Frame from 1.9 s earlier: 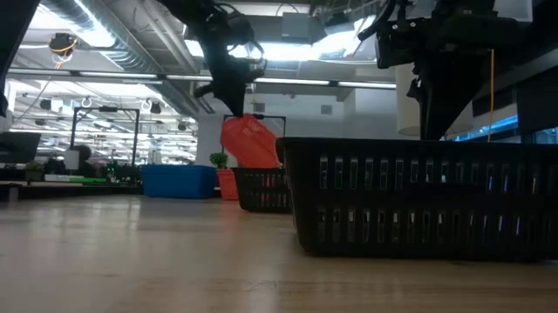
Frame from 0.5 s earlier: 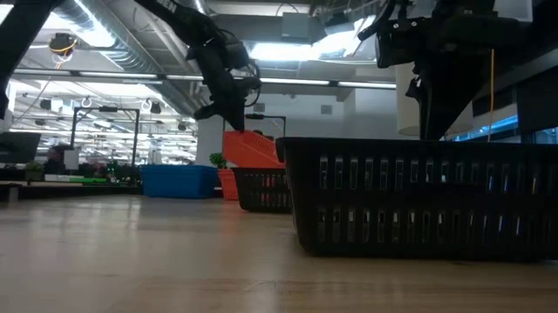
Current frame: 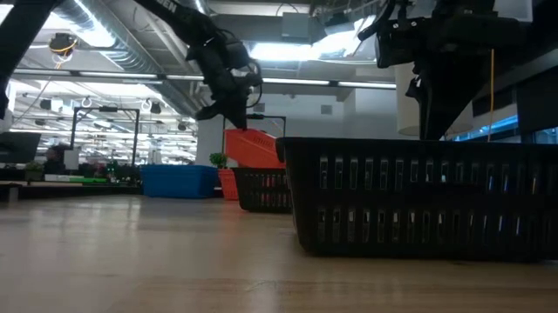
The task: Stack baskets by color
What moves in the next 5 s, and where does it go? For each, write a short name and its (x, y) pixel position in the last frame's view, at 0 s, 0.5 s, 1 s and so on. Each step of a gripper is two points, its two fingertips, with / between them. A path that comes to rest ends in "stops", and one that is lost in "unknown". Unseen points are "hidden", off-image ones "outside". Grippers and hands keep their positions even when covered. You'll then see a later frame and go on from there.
red plastic basket: (256, 152) (257, 152) (252, 164) (251, 171) (251, 177) (251, 181) stops
robot's left gripper: (246, 129)/(246, 129) (247, 129)/(249, 127) (246, 130)/(250, 128) (240, 132)/(240, 132) (237, 153)/(237, 153) (252, 134)/(252, 134) (274, 154)/(274, 154) (275, 177)/(275, 177) (267, 174)/(267, 174) (224, 120)/(224, 120) (149, 86)/(149, 86)
robot's right gripper: (430, 144)/(425, 147) (430, 144)/(425, 146) (430, 144)/(425, 146) (430, 144)/(425, 146) (431, 144)/(425, 147) (432, 145)/(427, 147) (435, 145)/(430, 148) (437, 146)/(432, 148) (437, 146)/(432, 148) (413, 139)/(409, 142) (337, 111)/(337, 111)

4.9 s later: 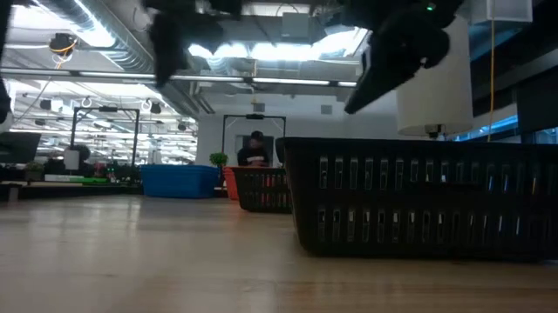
black plastic basket: (277, 190) (277, 190) (277, 190) (277, 190) (277, 190) (277, 190) (277, 190) (277, 190) (277, 190) (279, 190) (300, 186)
robot's left gripper: (162, 87)/(162, 87) (114, 81)/(114, 81) (114, 77)/(114, 77) (128, 79)/(128, 79) stops
robot's right gripper: (348, 113)/(346, 113) (305, 105)/(306, 108) (302, 151)/(301, 152) (302, 168)/(301, 167) (314, 195)/(312, 192) (305, 187)/(304, 185) (284, 172)/(284, 171) (248, 151)/(250, 150) (281, 162)/(281, 163) (289, 190)/(287, 189) (297, 178)/(297, 178)

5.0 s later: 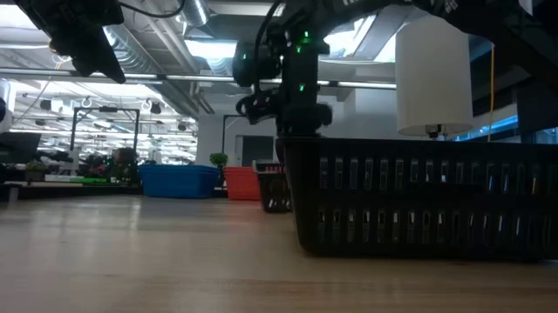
black plastic basket: (300, 186) (312, 134) (323, 140) (328, 154) hidden hidden hidden hidden hidden hidden hidden
robot's right gripper: (297, 178)/(297, 178) (305, 122)/(305, 122) (318, 131)/(318, 131) (322, 146)/(322, 146) (325, 149)/(325, 149) (325, 155)/(325, 155) (326, 158)/(326, 158) (327, 158)/(325, 158) (324, 152)/(322, 152) (337, 148)/(341, 148) (331, 142)/(335, 138)

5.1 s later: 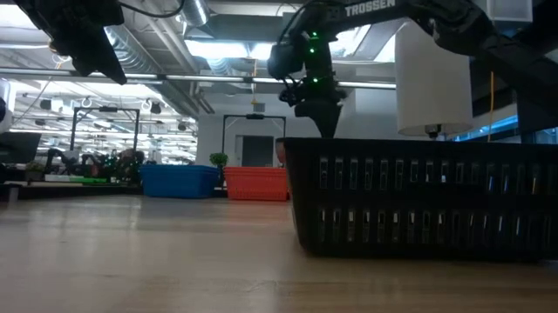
robot's right gripper: (328, 141)/(332, 137) (334, 98)/(340, 95) (356, 128)/(370, 125) (342, 143)/(355, 143) (355, 160)/(368, 158) (365, 168)/(377, 166) (359, 171)/(371, 169) (363, 172)/(364, 172) (352, 155)/(352, 155) (350, 157)/(351, 157) (351, 159)/(357, 159)

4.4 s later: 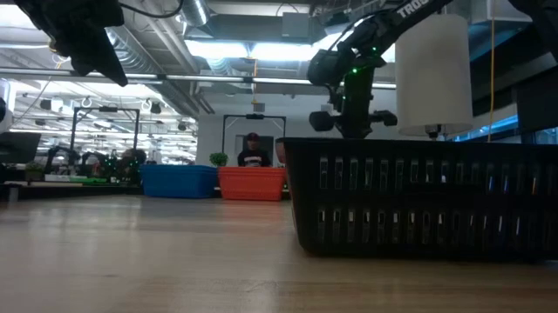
robot's right gripper: (349, 154)/(350, 154) (351, 159)/(356, 159) (345, 154)/(352, 154) (291, 143)/(295, 145) (286, 164)/(286, 164) (298, 169)/(298, 169) (301, 168)/(301, 168) (310, 185)/(310, 185) (310, 183)/(310, 183) (297, 152)/(297, 152) (395, 131)/(395, 131)

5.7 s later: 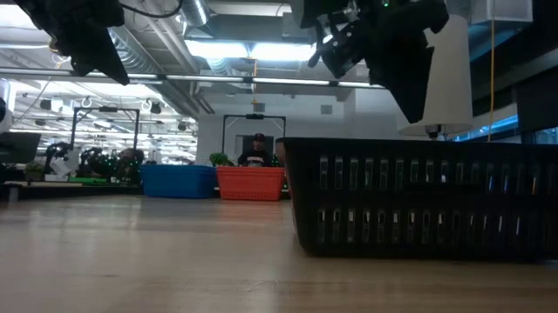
black plastic basket: (425, 198) (425, 198) (425, 198) (399, 177) (354, 141) (317, 114) (312, 119) (327, 145) (332, 164) (331, 175) (330, 185)
robot's right gripper: (419, 121)/(417, 122) (381, 116)/(373, 126) (364, 123)/(354, 131) (375, 189)/(364, 189) (363, 164)/(363, 164) (299, 90)/(299, 90) (314, 111)/(314, 111) (327, 144)/(327, 144) (327, 150)/(326, 149) (330, 146)/(329, 141) (328, 114)/(330, 117)

